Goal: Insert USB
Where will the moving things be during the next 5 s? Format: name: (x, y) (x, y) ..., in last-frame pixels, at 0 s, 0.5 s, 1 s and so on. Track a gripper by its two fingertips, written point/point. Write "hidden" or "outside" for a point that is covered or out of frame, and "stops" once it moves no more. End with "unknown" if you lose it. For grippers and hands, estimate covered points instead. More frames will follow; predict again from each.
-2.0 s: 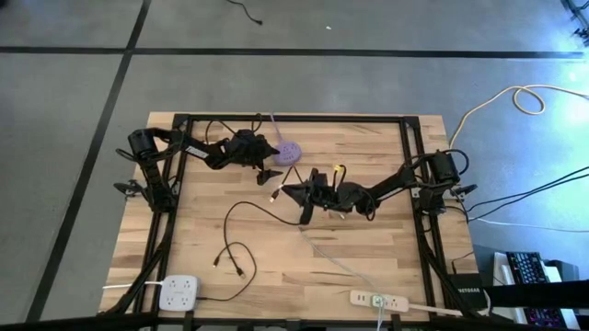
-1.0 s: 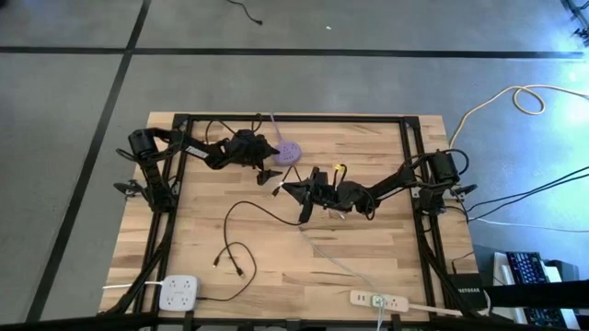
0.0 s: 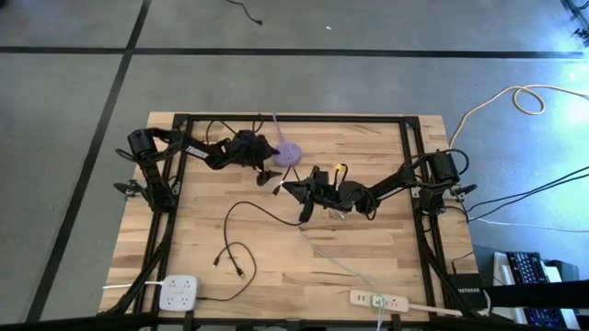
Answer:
robot's left gripper: (280, 154)/(282, 173) (280, 153)/(282, 173) (282, 148)/(282, 170) (274, 154)/(272, 178) (282, 164)/(277, 189) (280, 161)/(278, 185) (260, 157)/(259, 181) (266, 169)/(258, 189) (275, 186)/(264, 205) (279, 195)/(268, 212) (278, 198)/(270, 211)
robot's right gripper: (282, 184)/(282, 184) (282, 185)/(282, 185) (282, 186)/(282, 186) (285, 177)/(285, 177) (283, 174)/(283, 174) (282, 184)/(282, 184) (282, 190)/(282, 190) (282, 193)/(282, 193) stops

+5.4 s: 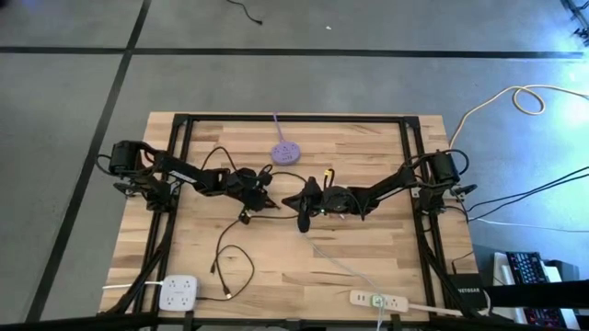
robot's left gripper: (276, 204)/(275, 206) (284, 198)/(284, 198) (290, 180)/(290, 180) (293, 171)/(293, 171) stops
robot's right gripper: (282, 202)/(282, 202) (285, 201)/(285, 201) (301, 189)/(304, 185) (306, 180)/(308, 174) (302, 167)/(303, 163) (298, 166)/(299, 162) (298, 165)/(298, 165) (296, 166)/(296, 165) stops

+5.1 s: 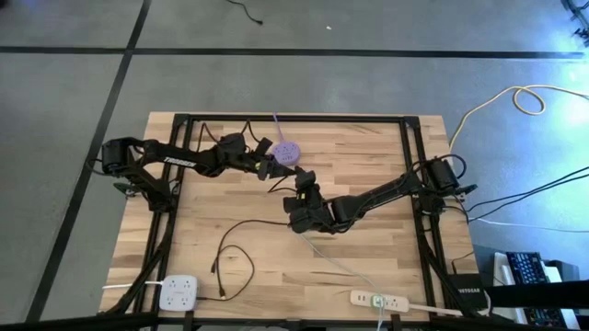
black USB cable: (260, 221) (261, 220) (262, 220) (258, 219) (256, 216) (254, 213) (253, 213) (253, 215) (248, 209) (244, 210) (245, 200)
robot's left gripper: (294, 171)/(294, 171) (292, 171)/(292, 171) (278, 151)/(278, 152) (275, 152)/(275, 152) (273, 150)/(273, 150) (270, 152)/(270, 152) (271, 156)/(271, 156) (266, 149)/(269, 160) (263, 145)/(270, 164) (275, 154)/(277, 174) (271, 146)/(276, 165)
robot's right gripper: (296, 168)/(296, 168) (303, 165)/(303, 164) (311, 166)/(311, 165) (298, 160)/(298, 160) (294, 149)/(294, 148) (288, 152)/(288, 152) (289, 154)/(290, 154) stops

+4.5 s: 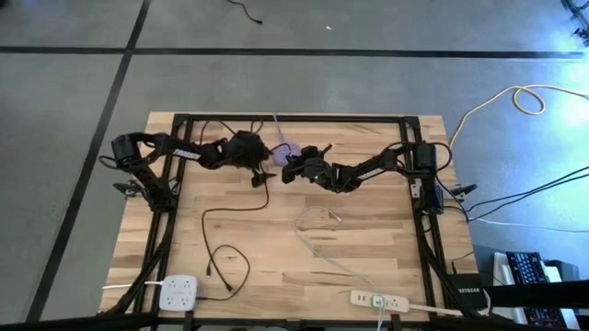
black USB cable: (244, 210) (245, 200) (245, 202) (243, 199) (243, 196) (244, 196) (245, 197) (246, 197) (247, 197) (248, 197) (247, 202)
robot's left gripper: (275, 154)/(277, 174) (271, 146)/(276, 165) (266, 145)/(272, 164) (272, 144)/(276, 163) (279, 146)/(281, 165) stops

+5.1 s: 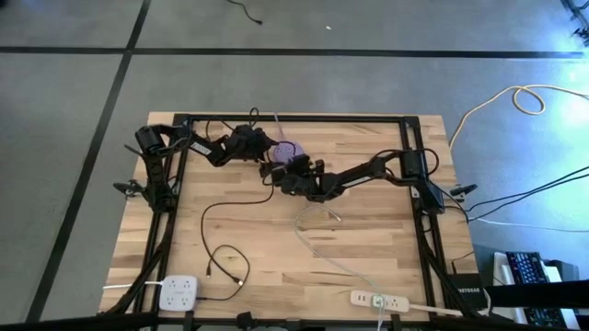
black USB cable: (247, 203) (247, 203) (246, 201) (246, 197) (249, 204) (254, 207) (256, 208) stops
robot's right gripper: (289, 160)/(291, 159) (288, 164)/(290, 163) (288, 167)/(290, 166) (285, 161)/(286, 161) (288, 153)/(288, 153) (294, 151)/(294, 151) (291, 150)/(292, 149) (293, 148)/(294, 148) (293, 151)/(293, 151) (291, 151)/(291, 151) (297, 151)/(297, 151)

